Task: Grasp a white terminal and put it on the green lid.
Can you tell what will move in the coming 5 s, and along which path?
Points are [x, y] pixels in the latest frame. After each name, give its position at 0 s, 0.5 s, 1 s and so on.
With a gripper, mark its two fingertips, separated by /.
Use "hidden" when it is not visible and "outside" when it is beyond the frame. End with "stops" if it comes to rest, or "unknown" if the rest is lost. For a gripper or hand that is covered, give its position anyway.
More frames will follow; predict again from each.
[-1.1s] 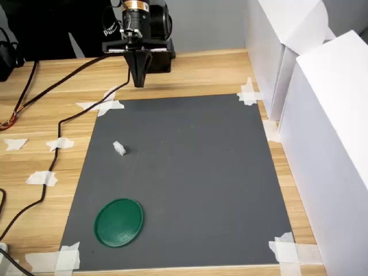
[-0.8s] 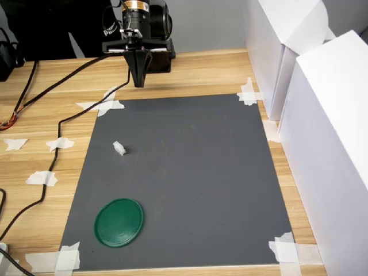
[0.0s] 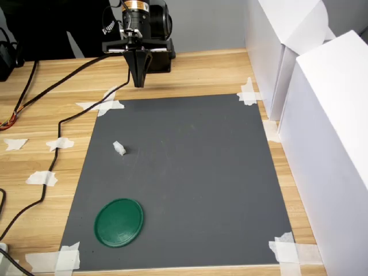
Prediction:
gripper: [140, 87]/[140, 87] [139, 84]/[139, 84] [132, 78]/[132, 78] [129, 83]/[129, 83] [141, 75]/[138, 76] [146, 78]/[117, 90] [130, 80]/[95, 93] [114, 106]/[80, 122] [126, 125]/[97, 145] [129, 132]/[105, 152] [129, 137]/[107, 155]

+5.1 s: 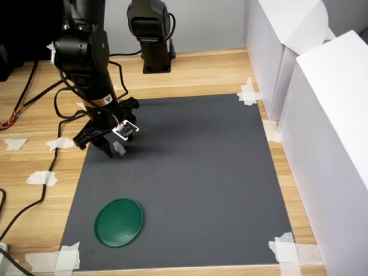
white terminal: [120, 148] [120, 149] [102, 154] [105, 184] hidden hidden [113, 208] stops
gripper: [128, 138]/[108, 155] [120, 147]/[116, 150] [106, 148]/[101, 151] [104, 178]/[98, 181] [108, 205]/[102, 209] [119, 202]/[101, 213] [123, 188]/[90, 207] [106, 126]/[106, 126] [142, 64]/[142, 64] [145, 57]/[145, 57] [155, 80]/[155, 80]

